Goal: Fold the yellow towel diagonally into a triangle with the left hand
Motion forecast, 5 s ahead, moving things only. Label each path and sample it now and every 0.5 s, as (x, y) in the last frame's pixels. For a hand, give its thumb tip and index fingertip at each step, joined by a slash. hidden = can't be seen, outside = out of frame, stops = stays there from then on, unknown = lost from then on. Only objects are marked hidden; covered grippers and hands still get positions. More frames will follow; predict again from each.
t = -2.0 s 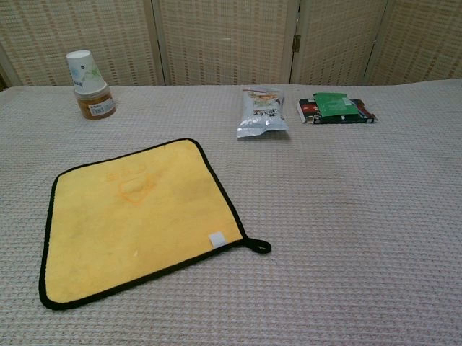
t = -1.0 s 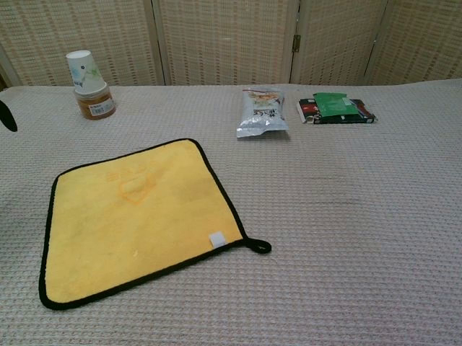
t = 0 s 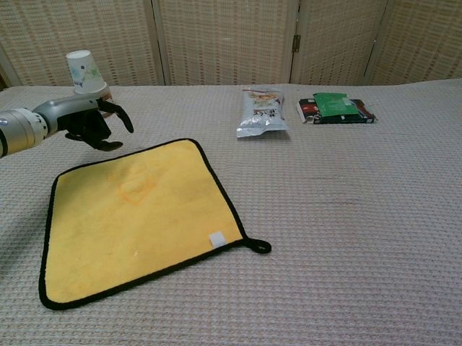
yellow towel with dark backing: (136, 220) (136, 220) (136, 220) (136, 220) (136, 220) (136, 220) (136, 220) (136, 220) (136, 218) (134, 215) (130, 230)
left robot hand: (122, 144)/(132, 132) (140, 143)/(147, 132) (150, 148)/(157, 138) (152, 152)/(158, 142) (142, 152)/(148, 144) (140, 154)/(144, 149) (137, 151)/(139, 148) (133, 158)/(137, 150) (133, 158)/(130, 152) (120, 156)/(117, 150) (74, 185)/(71, 179)

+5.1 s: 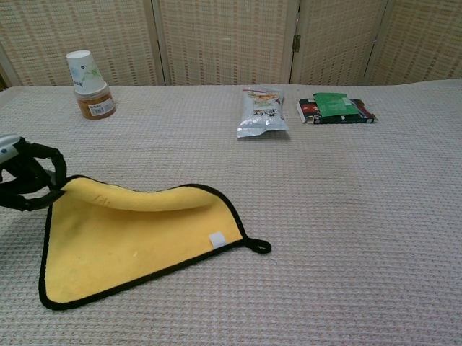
yellow towel with dark backing: (129, 234) (119, 242) stops
left robot hand: (64, 192)/(60, 186) (40, 244)/(55, 231) (23, 200)/(41, 181) (85, 188)/(99, 175) (105, 202)/(124, 187) (100, 210)/(112, 201) (102, 213)/(112, 204) (101, 216)/(111, 205) (100, 222)/(104, 216) (85, 231)/(87, 225) (53, 269)/(64, 256)

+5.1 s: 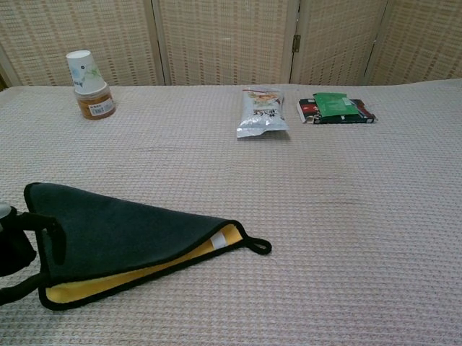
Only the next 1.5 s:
left robot hand: (46, 276)/(59, 262) (37, 275)/(48, 262) (19, 205)/(47, 167) outside

